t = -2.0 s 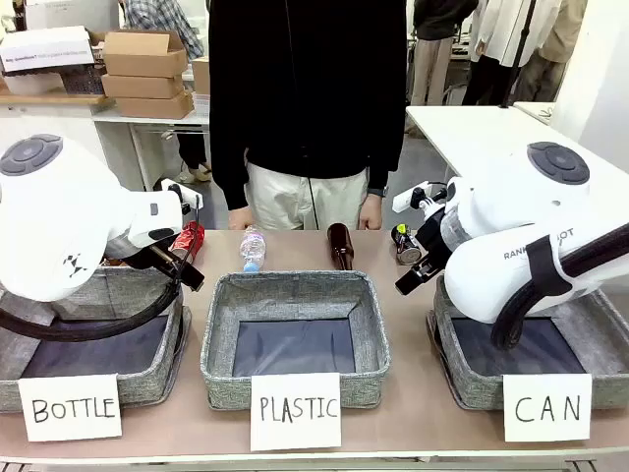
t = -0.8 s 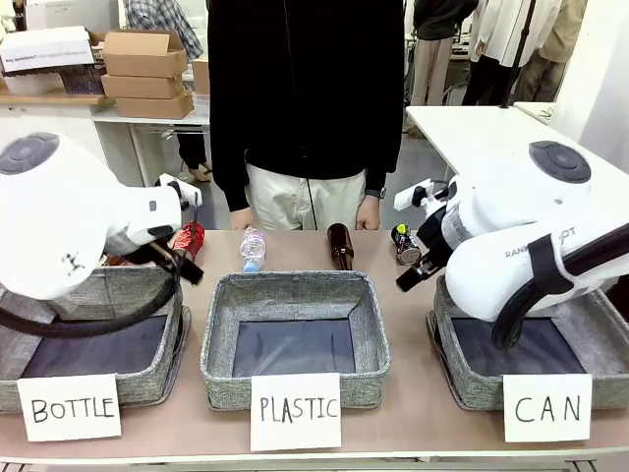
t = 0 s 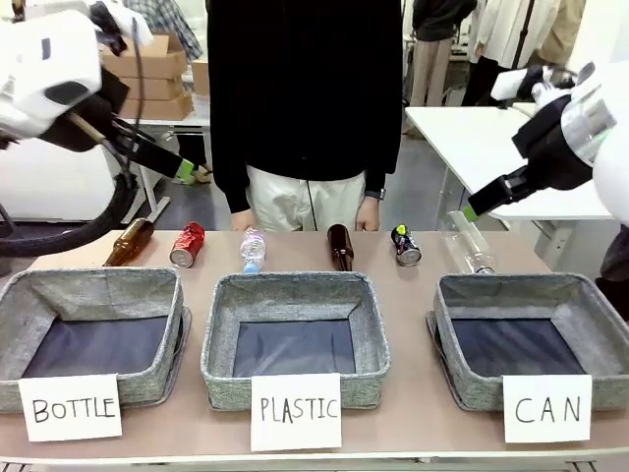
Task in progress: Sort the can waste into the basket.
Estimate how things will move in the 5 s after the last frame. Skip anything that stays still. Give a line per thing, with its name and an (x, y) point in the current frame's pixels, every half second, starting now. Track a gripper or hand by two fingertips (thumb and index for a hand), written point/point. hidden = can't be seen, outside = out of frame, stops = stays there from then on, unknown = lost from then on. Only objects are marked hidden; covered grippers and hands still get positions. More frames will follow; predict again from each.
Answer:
small plastic water bottle with pink label: (253, 250) (253, 250) (253, 250) (252, 251) (296, 71) (288, 161) (279, 251) (271, 341) stops
hand on the left: (254, 235)/(245, 244) (254, 232)/(245, 241) (269, 199)/(263, 207) (265, 246)/(242, 251) (282, 56)/(298, 71) (284, 142)/(283, 161) (286, 227)/(268, 252) (288, 313)/(253, 342) (260, 278)/(237, 298) (233, 243)/(222, 255) (233, 236)/(225, 246)
hand on the right: (358, 229)/(365, 235) (358, 228)/(365, 234) (356, 228)/(363, 234) (356, 227)/(363, 233) (356, 228)/(363, 235) (359, 227)/(366, 233) (362, 226)/(369, 231) (366, 225)/(372, 229) (354, 224)/(362, 229) (343, 223)/(351, 229) (342, 223)/(350, 229)
robot's left gripper: (188, 168)/(148, 141) (177, 194)/(141, 200) (54, 91)/(56, 152) (69, 105)/(65, 164) (59, 100)/(56, 160) stops
robot's right gripper: (515, 197)/(471, 212) (488, 203)/(463, 188) (489, 161)/(522, 102) (484, 169)/(513, 111) (489, 174)/(512, 118) (453, 192)/(424, 177) (492, 207)/(455, 207) (452, 200)/(416, 200) (423, 220)/(387, 221) (427, 248)/(392, 251) (418, 255)/(397, 256)

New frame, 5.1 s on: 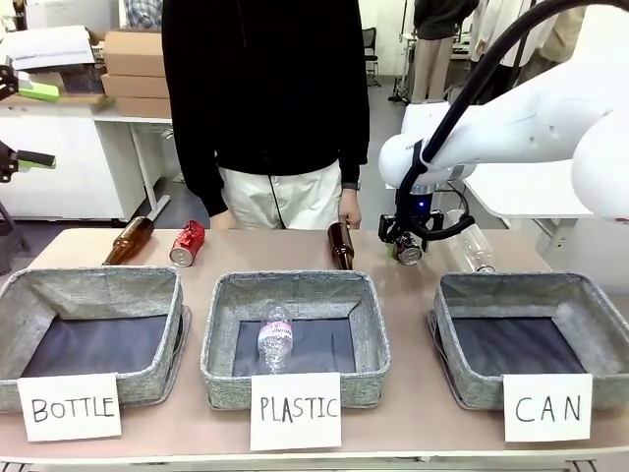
dark brown glass bottle: (341, 247) (341, 247) (341, 247) (300, 174) (290, 34) (275, 34) (243, 39) (160, 222) (113, 343) (121, 343) (123, 343)
black can with yellow and blue markings: (406, 244) (406, 245) (406, 246) (434, 219) (537, 226) (554, 282) (544, 283) (514, 350) stops
hand on the left: (235, 236)/(226, 246) (237, 236)/(228, 246) (253, 235)/(243, 245) (250, 232)/(242, 241) (258, 190)/(255, 201) (275, 37)/(283, 50) (259, 35)/(244, 43) (173, 194)/(135, 211) (130, 314)/(76, 323) (246, 222)/(239, 233) (237, 231)/(229, 241)
hand on the right: (342, 223)/(350, 229) (334, 220)/(343, 227) (322, 238)/(350, 245) (297, 165)/(310, 183) (304, 17)/(288, 48) (305, 50)/(295, 78) (346, 221)/(352, 227) (357, 226)/(364, 230) (351, 226)/(357, 229) (345, 227)/(353, 232) (337, 226)/(345, 231)
robot's right gripper: (419, 253)/(396, 255) (415, 254)/(398, 256) (415, 254)/(399, 256) (435, 215)/(419, 215) (561, 235)/(549, 239) (570, 298)/(558, 304) (576, 285)/(549, 296) (570, 282)/(543, 291) (540, 260)/(518, 255) (511, 171)/(527, 131) (505, 178)/(518, 141)

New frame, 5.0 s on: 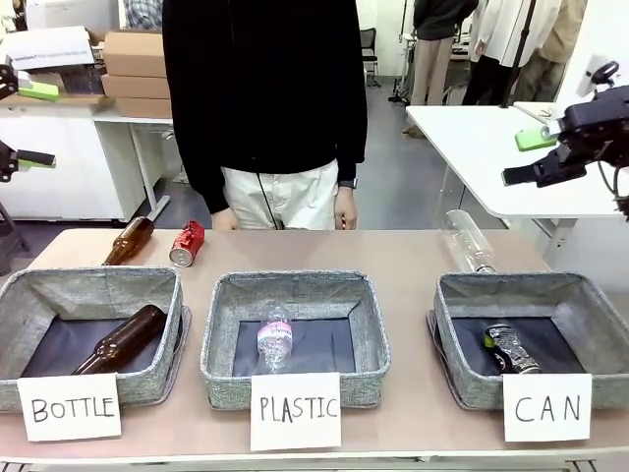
large clear plastic bottle: (470, 244) (470, 244) (470, 244) (469, 244) (444, 257) (402, 278) (360, 299) (318, 320) (304, 331) stops
hand on the left: (237, 231)/(229, 241) (235, 234)/(227, 243) (245, 234)/(237, 243) (251, 232)/(242, 242) (249, 230)/(241, 240) (247, 229)/(240, 238) (246, 227)/(239, 236) (244, 226)/(237, 234) (244, 225)/(237, 233) (241, 228)/(233, 237) (236, 231)/(228, 241)
hand on the right: (337, 226)/(345, 231) (338, 227)/(346, 232) (378, 212)/(390, 219) (438, 214)/(462, 221) (422, 248)/(451, 254) (385, 263)/(414, 276) (349, 279)/(378, 297) (313, 294)/(341, 319) (299, 299)/(333, 333) (334, 235)/(352, 259) (351, 206)/(356, 217)
robot's left gripper: (60, 99)/(57, 159) (60, 99)/(57, 159) (60, 99)/(57, 159) (102, 142)/(61, 162) (115, 176)/(70, 180) (115, 176)/(70, 180) (114, 191)/(70, 188) (173, 184)/(142, 184) (195, 229)/(168, 231) (209, 252)/(182, 252) (201, 254)/(195, 254)

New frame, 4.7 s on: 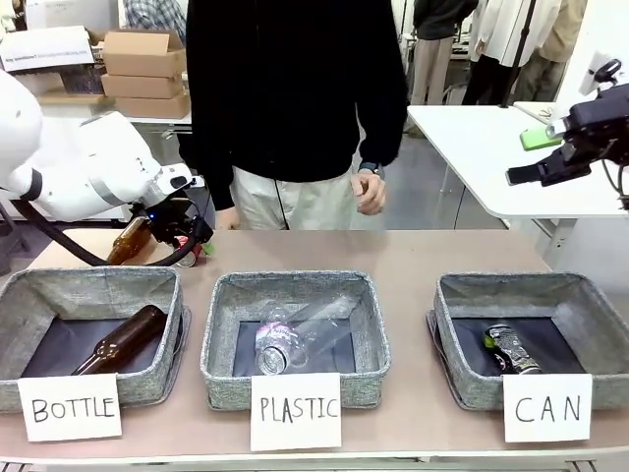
black can with yellow and blue markings: (512, 352) (512, 352) (512, 352) (512, 352) (512, 352) (512, 352) (512, 352) (512, 352) (512, 352) (512, 352) (557, 351)
red soda can: (189, 244) (191, 244) (190, 238) (165, 194) (92, 185) (120, 199) (276, 188) (444, 193) (497, 215) (499, 233) (503, 309)
amber brown glass bottle: (129, 243) (129, 243) (129, 243) (129, 243) (129, 243) (153, 230) hidden (286, 49) stops
hand on the left: (238, 229)/(230, 239) (234, 233)/(226, 243) (232, 234)/(224, 244) (234, 231)/(226, 241) (186, 209)/(169, 212) (182, 217)/(162, 212) outside (302, 53)/(292, 58) stops
hand on the right: (358, 193)/(362, 207) (346, 214)/(352, 223) (339, 227)/(347, 233) (339, 227)/(347, 233) (348, 229)/(355, 235) stops
robot's left gripper: (209, 255)/(191, 255) (202, 254)/(191, 253) (203, 253)/(189, 252) (178, 201)/(161, 202) (117, 182)/(94, 190) (97, 208)/(72, 216) (285, 210)/(270, 206) (460, 184)/(448, 175) (514, 268)/(500, 259) (509, 259)/(495, 248) (518, 256)/(495, 243)
robot's right gripper: (510, 178)/(523, 141) (510, 178)/(523, 141) (510, 178)/(523, 141) (510, 178)/(523, 141) (510, 178)/(523, 141) (511, 178)/(524, 142) outside outside stops

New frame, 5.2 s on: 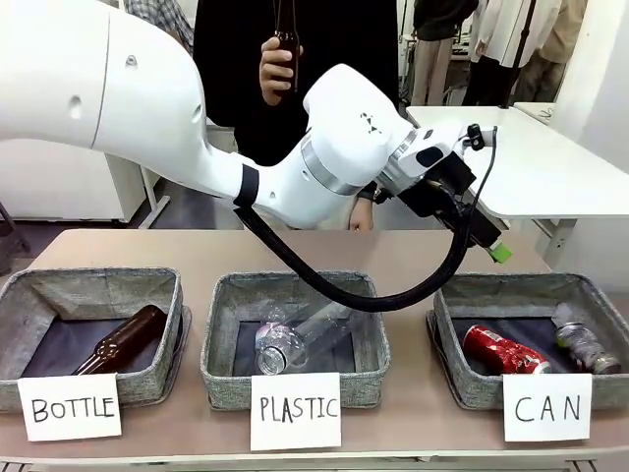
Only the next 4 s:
black can with yellow and blue markings: (587, 350) (547, 353) stops
amber brown glass bottle: (286, 46) (286, 45) hidden hidden (213, 77) (67, 329) (82, 345) stops
hand on the left: (302, 49)/(292, 56) (302, 48)/(292, 55) outside outside (239, 81)/(218, 98) (90, 319)/(45, 320) (117, 185)/(89, 191) (188, 216)/(172, 224) (231, 234)/(222, 244)
robot's left gripper: (517, 255)/(489, 240) (499, 241)/(469, 230) (338, 149)/(303, 163) (104, 114)/(86, 163) (74, 117)/(61, 169) (80, 116)/(65, 167) stops
robot's right gripper: outside outside (577, 231)/(603, 193) (443, 151)/(450, 91) (448, 157)/(456, 99) stops

